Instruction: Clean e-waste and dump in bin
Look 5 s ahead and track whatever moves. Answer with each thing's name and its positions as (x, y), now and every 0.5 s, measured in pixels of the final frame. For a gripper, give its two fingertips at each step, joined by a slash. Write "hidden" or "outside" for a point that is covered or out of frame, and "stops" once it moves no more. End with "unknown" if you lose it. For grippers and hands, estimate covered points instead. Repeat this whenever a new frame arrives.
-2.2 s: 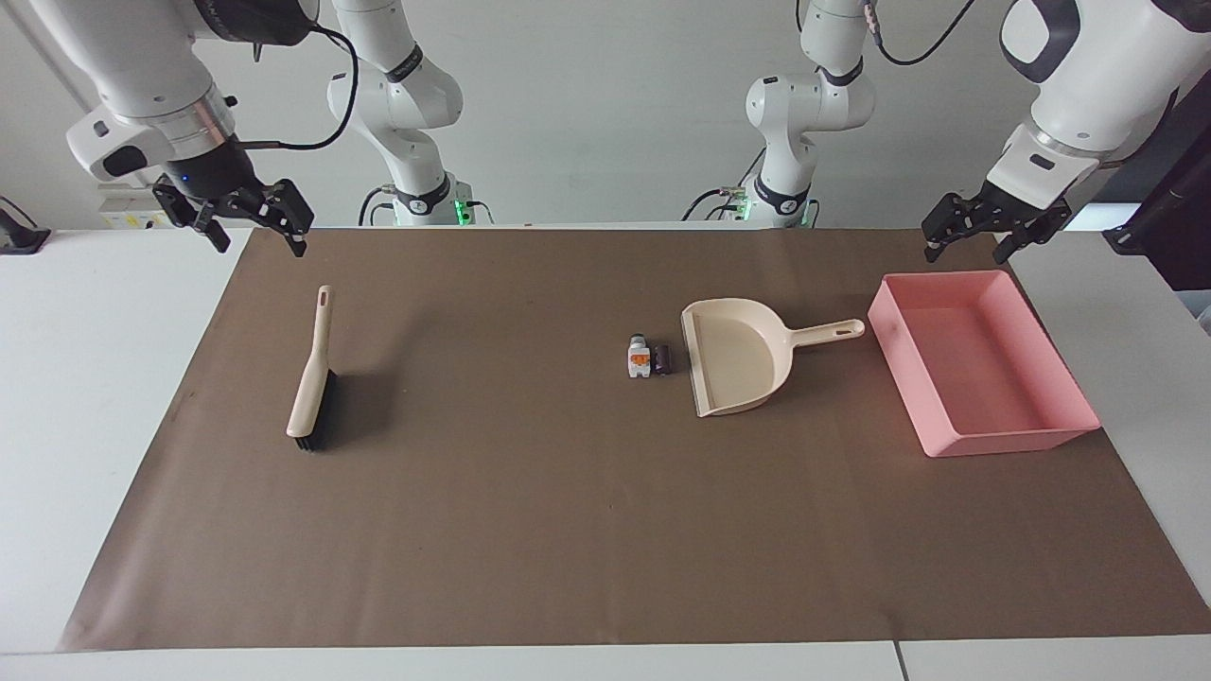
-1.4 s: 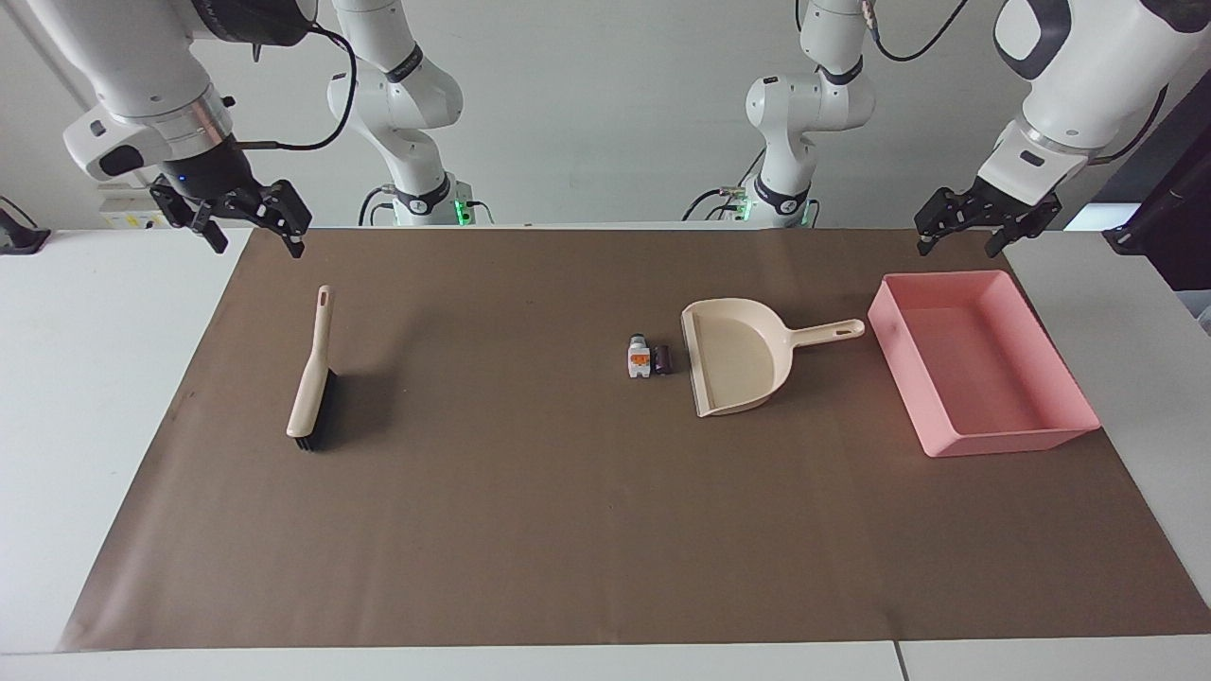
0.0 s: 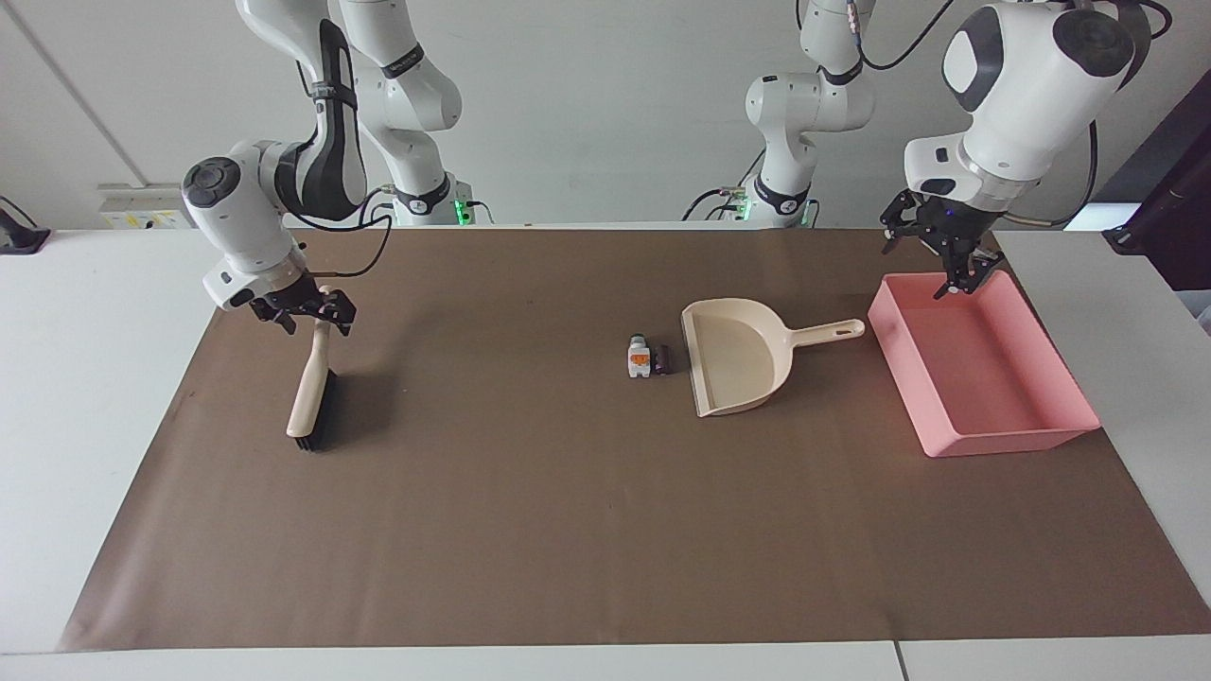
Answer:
beige hand brush: (312, 378) (312, 378) (312, 378) (312, 378) (317, 380) (358, 380) (455, 364) (530, 345) (574, 342) (639, 334) (699, 317)
white and orange push-button switch: (640, 358) (640, 358) (640, 358) (640, 358) (640, 358) (640, 358) (640, 358) (640, 358) (640, 358) (668, 345) (720, 334)
small black electronic component: (658, 359) (658, 359) (658, 359) (658, 359) (658, 359) (658, 359) (658, 359) (658, 359) (658, 359) (687, 357) (739, 356)
robot's left gripper: (892, 252)/(940, 293) (848, 291)/(878, 334) (832, 315)/(853, 353) (807, 321)/(826, 358) (797, 323)/(814, 359) (800, 334)/(809, 353) (801, 338)/(808, 351) (808, 327)/(814, 341) (798, 334)/(803, 348) (795, 335)/(800, 349) (790, 340)/(794, 353)
robot's right gripper: (294, 331)/(345, 333) (295, 332)/(343, 332) (300, 333)/(343, 333) (302, 332)/(343, 333) (318, 336)/(333, 336) (356, 332)/(371, 333) (462, 315)/(477, 316) (537, 290)/(550, 290) (558, 294)/(571, 293) (620, 295)/(633, 293) (692, 274)/(704, 271)

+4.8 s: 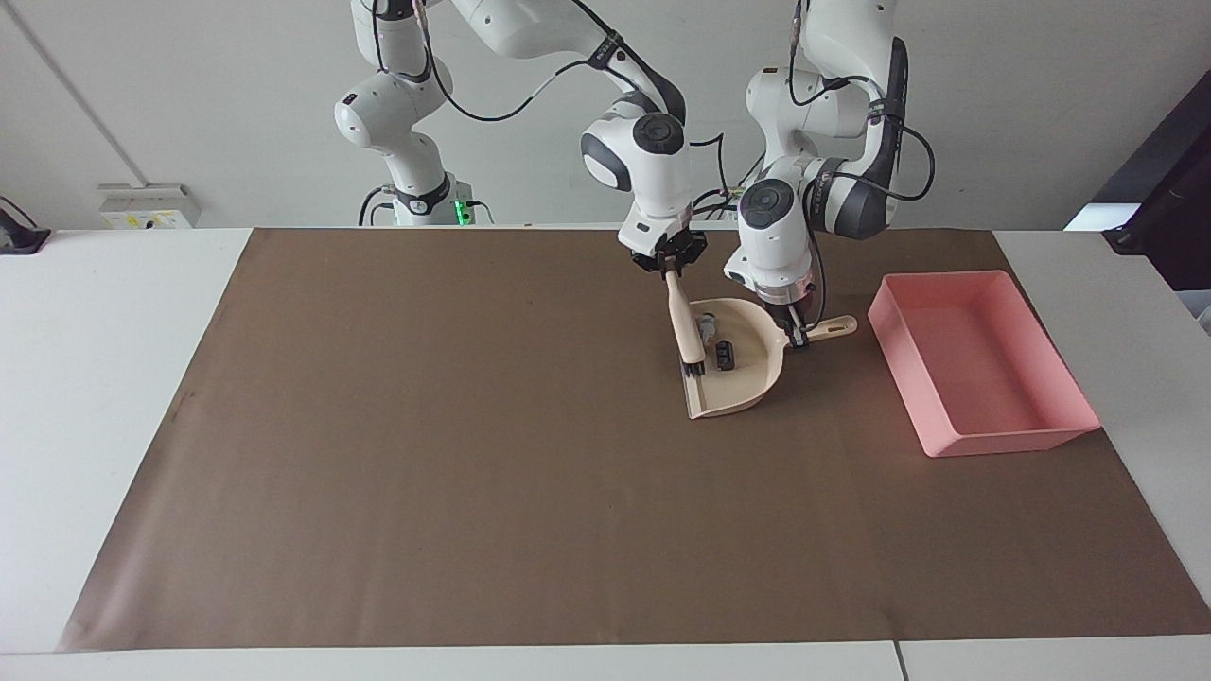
beige hand brush: (685, 318) (718, 315) (666, 301) (438, 336) (323, 373) stops
beige dustpan: (740, 354) (738, 358) (747, 358) (780, 340) (882, 334) (988, 326) (1047, 328) (1056, 333) (1073, 323) (1076, 317) (1090, 275)
white and orange push-button switch: (706, 329) (739, 341) (737, 340) (770, 321) (869, 311) (974, 303) (1035, 305) (1042, 308) (1054, 300) (962, 341) (944, 352)
small black electronic component: (725, 354) (759, 360) (766, 363) (799, 348) (903, 338) (1008, 330) (1063, 333) (941, 371) hidden hidden hidden
robot's left gripper: (794, 336)/(798, 350) (794, 344)/(799, 358) (798, 348)/(802, 361) (837, 335)/(841, 350) (943, 317)/(953, 332) (1075, 305)/(1087, 320) (1127, 308)/(1136, 324) (1134, 301)/(1145, 317) (1156, 276)/(1170, 292) (1161, 264)/(1173, 280) (1187, 222)/(1200, 239)
robot's right gripper: (668, 277)/(681, 274) (700, 274)/(713, 270) (656, 246)/(670, 243) (441, 274)/(457, 274) (325, 318)/(340, 318) (323, 333)/(337, 333) (325, 337)/(338, 336) (307, 335)/(346, 333) (264, 328)/(330, 322) (240, 274)/(308, 285) (214, 239)/(280, 254)

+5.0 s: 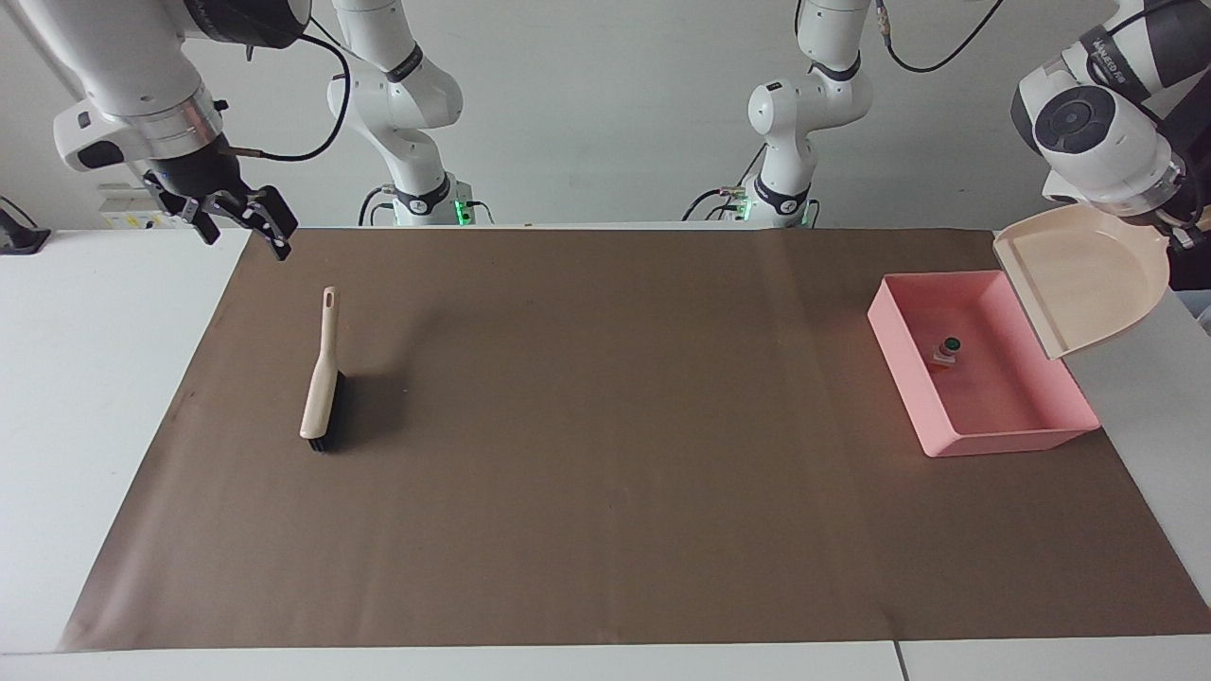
beige dustpan: (1090, 274) (956, 298) (827, 320) (761, 348) (744, 363) stops
robot's left gripper: (1186, 222)/(1198, 239) (1036, 271)/(1044, 288) (886, 301)/(891, 317) (813, 337)/(817, 352) (799, 352)/(803, 367) (796, 352)/(801, 371) (821, 307)/(845, 346) (861, 297)/(911, 319) (903, 307)/(961, 311) (965, 260)/(1030, 260) (965, 232)/(1031, 233)
robot's right gripper: (214, 239)/(280, 254) (223, 242)/(290, 256) (231, 243)/(298, 256) (237, 246)/(307, 254) (236, 247)/(307, 255) (254, 249)/(322, 253) (247, 261)/(316, 266) (244, 261)/(314, 266) (245, 256)/(315, 260) stops

